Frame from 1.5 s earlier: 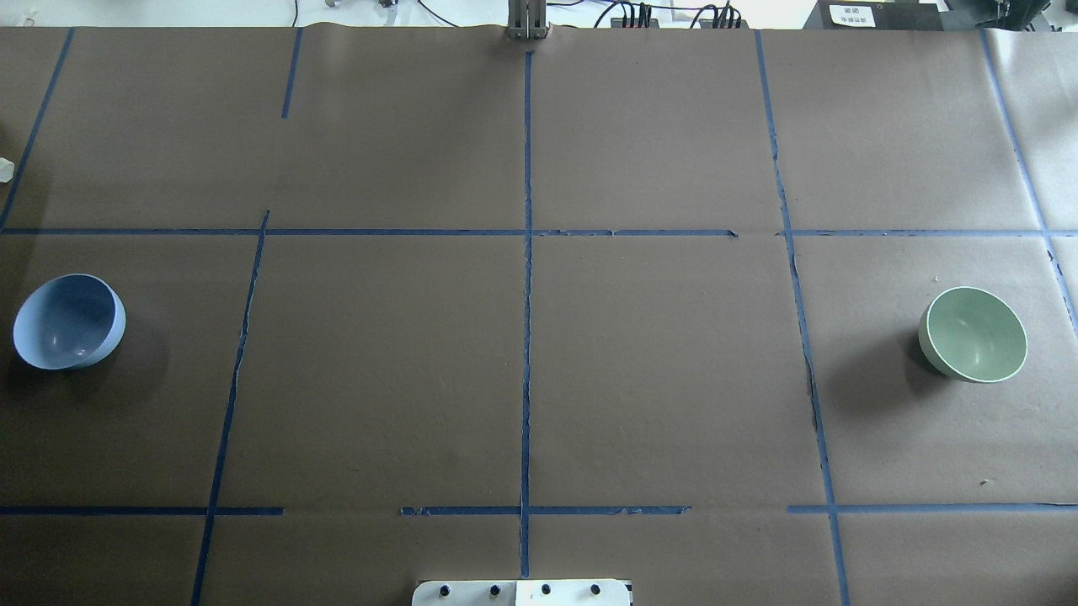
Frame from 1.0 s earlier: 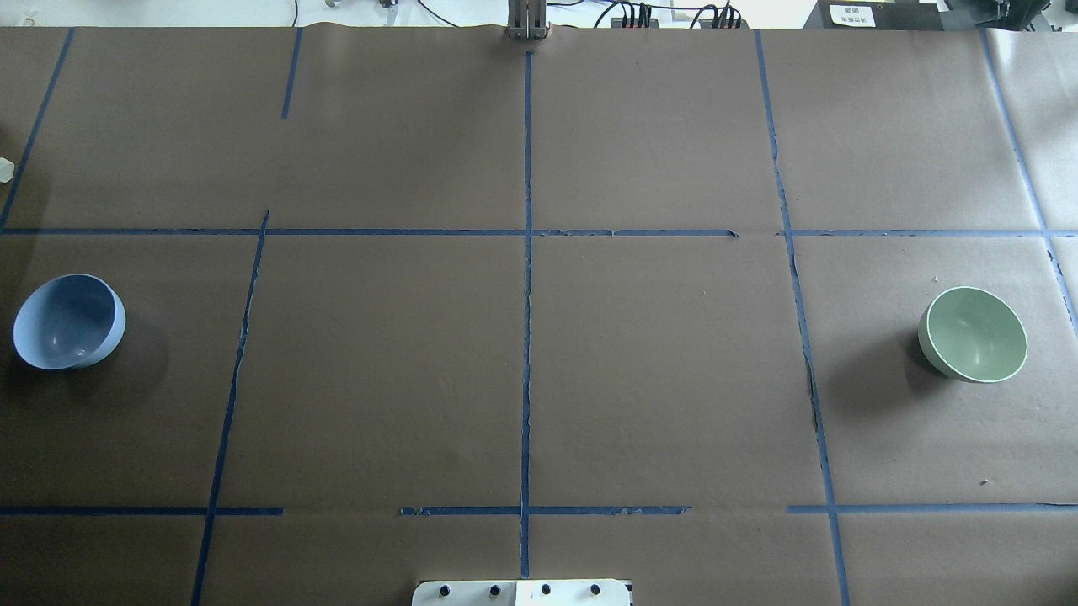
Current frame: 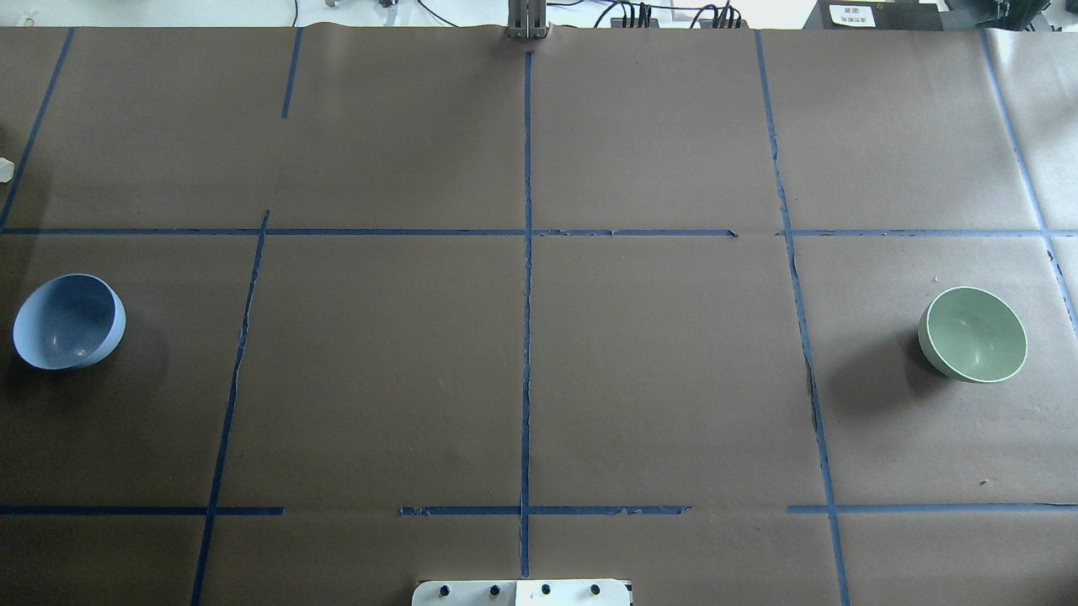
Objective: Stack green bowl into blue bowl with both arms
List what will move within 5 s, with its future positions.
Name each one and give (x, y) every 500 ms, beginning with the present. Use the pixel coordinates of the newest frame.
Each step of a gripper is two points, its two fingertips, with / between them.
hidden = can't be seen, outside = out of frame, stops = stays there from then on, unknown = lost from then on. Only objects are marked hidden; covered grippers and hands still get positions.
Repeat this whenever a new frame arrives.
blue bowl: (69, 322) (73, 322) (82, 317) (195, 265) (406, 258) (457, 272) (508, 286) (526, 291) stops
robot's left gripper: outside/(1, 257) (21, 311)/(77, 314) (57, 318)/(70, 318) (143, 262)/(146, 262) (397, 276)/(399, 275) (496, 299)/(498, 298) (487, 305)/(490, 304) (425, 293)/(468, 284) (181, 222)/(247, 230) outside outside

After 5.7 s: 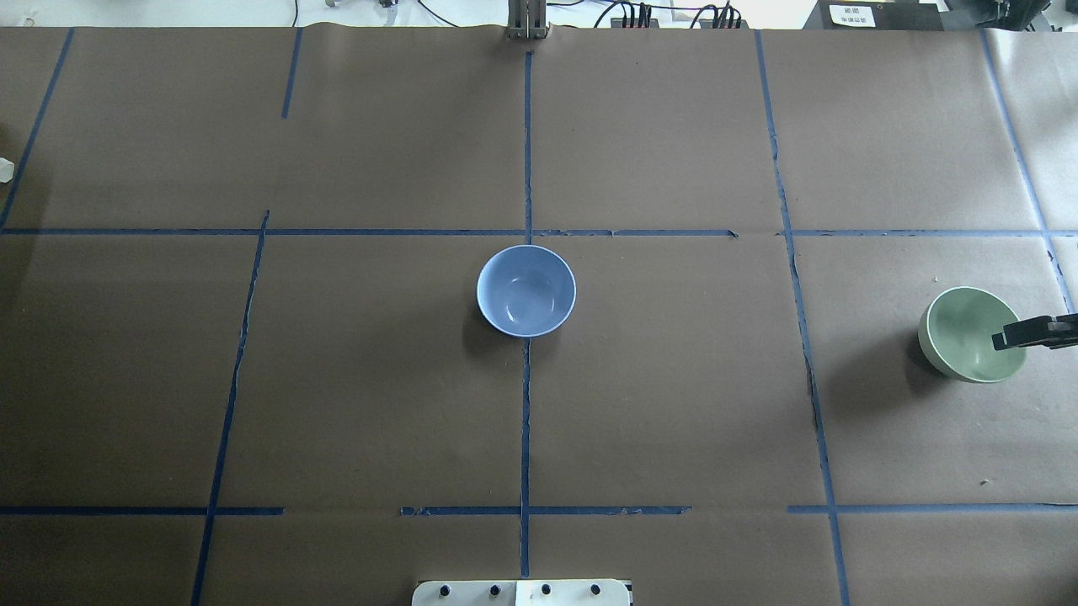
green bowl: (972, 335) (968, 335) (918, 296) (766, 260) (569, 254) (531, 279) (523, 285) stops
robot's right gripper: (994, 341)/(1046, 340) (989, 340)/(1010, 339) (957, 312)/(960, 312) (804, 238)/(808, 239) (613, 271)/(617, 272) (569, 294)/(573, 295) (568, 300)/(571, 301) (565, 292)/(580, 296) (619, 213)/(676, 222) (870, 148)/(935, 139) outside

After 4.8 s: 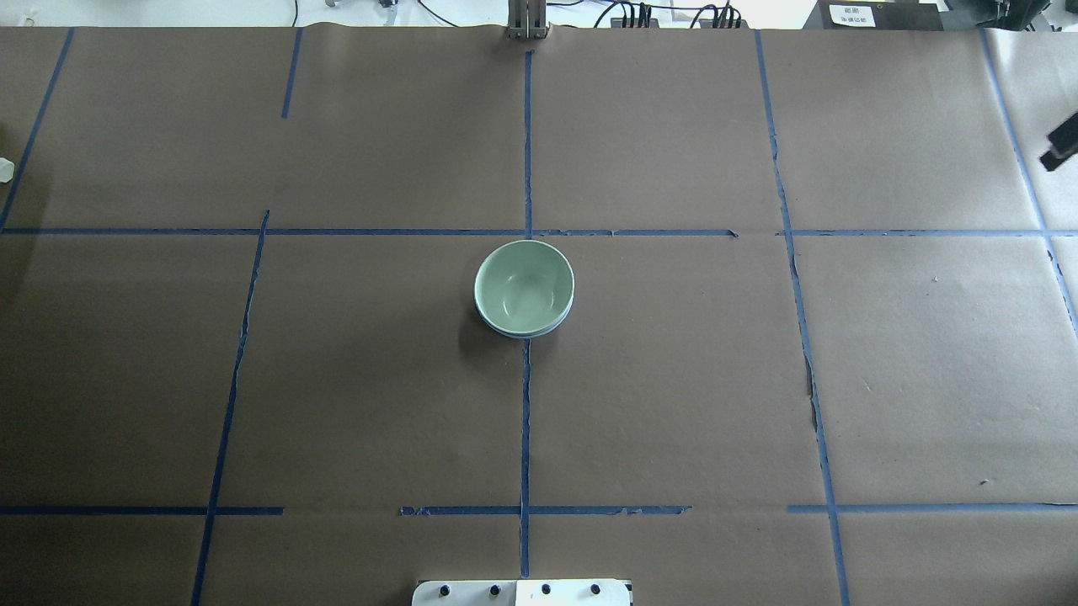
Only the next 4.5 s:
robot's right gripper: (1047, 169)/outside outside outside outside outside outside outside outside outside outside

